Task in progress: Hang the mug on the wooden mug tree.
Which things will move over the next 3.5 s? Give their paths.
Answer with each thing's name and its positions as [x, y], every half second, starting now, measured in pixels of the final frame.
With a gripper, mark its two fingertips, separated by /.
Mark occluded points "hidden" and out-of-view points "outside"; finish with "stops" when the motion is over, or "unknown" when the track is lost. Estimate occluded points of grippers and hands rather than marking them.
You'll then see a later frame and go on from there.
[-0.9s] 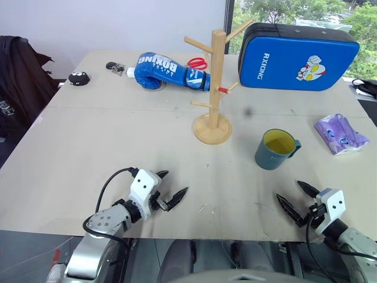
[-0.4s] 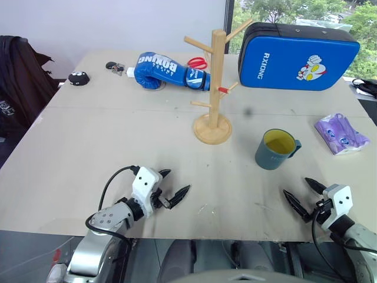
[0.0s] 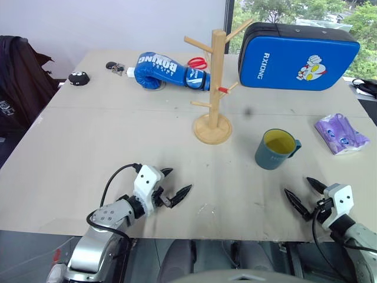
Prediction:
teal mug with yellow interior: [276, 149] [276, 149] [280, 147] [279, 147] [258, 126] [233, 110] [223, 109] [212, 109]
left gripper: [174, 169]/[193, 185] [200, 152]/[216, 176] [207, 156]/[221, 186] [199, 148]/[215, 177] [177, 125]/[198, 150] [162, 108]/[188, 130] [161, 111]/[186, 134] [160, 114]/[185, 137]
right gripper: [284, 188]/[306, 177] [286, 159]/[309, 151] [287, 152]/[295, 146] [289, 150]/[296, 145] [269, 120]/[273, 114] [245, 100]/[249, 92] [235, 103]/[246, 88] [225, 106]/[242, 84]

